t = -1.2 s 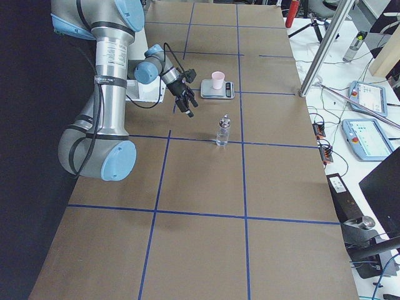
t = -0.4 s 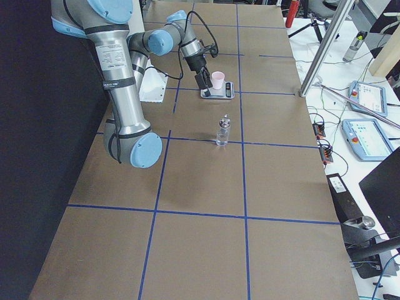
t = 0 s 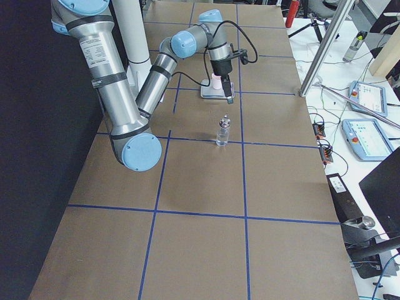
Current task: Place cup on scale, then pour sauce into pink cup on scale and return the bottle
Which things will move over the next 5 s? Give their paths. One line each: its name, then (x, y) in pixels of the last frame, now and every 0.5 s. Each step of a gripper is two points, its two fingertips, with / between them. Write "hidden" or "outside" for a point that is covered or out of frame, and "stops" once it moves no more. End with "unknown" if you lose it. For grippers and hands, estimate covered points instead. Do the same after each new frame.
robot's right gripper: (229, 95)/(231, 104) (246, 119)/(253, 134) (239, 155)/(246, 176) (225, 185)/(231, 207) (221, 194)/(226, 216) (218, 197)/(221, 220) stops

